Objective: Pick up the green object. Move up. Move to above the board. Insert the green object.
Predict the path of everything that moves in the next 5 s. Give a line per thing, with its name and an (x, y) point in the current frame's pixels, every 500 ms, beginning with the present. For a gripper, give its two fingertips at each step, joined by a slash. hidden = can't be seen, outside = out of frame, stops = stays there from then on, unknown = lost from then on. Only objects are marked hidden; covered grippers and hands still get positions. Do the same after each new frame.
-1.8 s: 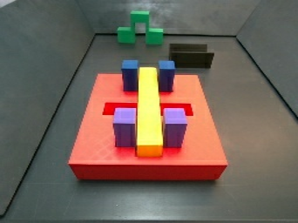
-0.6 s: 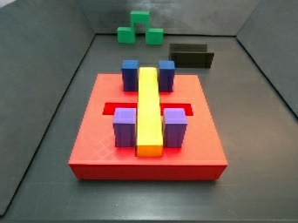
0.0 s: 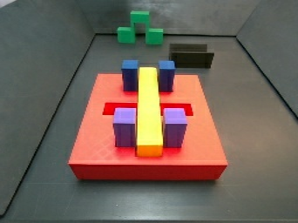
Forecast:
gripper: outside outside (154, 5)/(129, 4) (154, 8)/(129, 7) (154, 10)/(129, 9) (150, 14)/(126, 13) (151, 20)/(127, 18) (151, 22)/(127, 19) (144, 20)/(134, 19) stops

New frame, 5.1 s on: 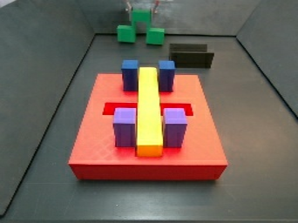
green arch block: (141, 28) (142, 18) (141, 0) hidden hidden hidden hidden (161, 0) (165, 25) (161, 60) (155, 68)
gripper: (146, 20)/(135, 19) (147, 11)/(136, 10) outside outside outside outside outside outside (181, 1)/(152, 1) (174, 49)/(149, 48) (168, 63)/(144, 62)

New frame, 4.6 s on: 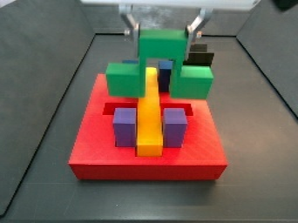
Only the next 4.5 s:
green arch block: (160, 67) (153, 68) (146, 69) (146, 73) (147, 77) (148, 81) (150, 86) (150, 89) (147, 90) (147, 93)
gripper: (173, 54)/(148, 53) (169, 58)/(145, 58) (157, 56)/(133, 56) (157, 60)/(132, 61) (160, 64)/(136, 64) (157, 69)/(134, 70) (161, 77)/(138, 78) (161, 80)/(138, 80) (157, 80)/(134, 80) (157, 90)/(136, 90)

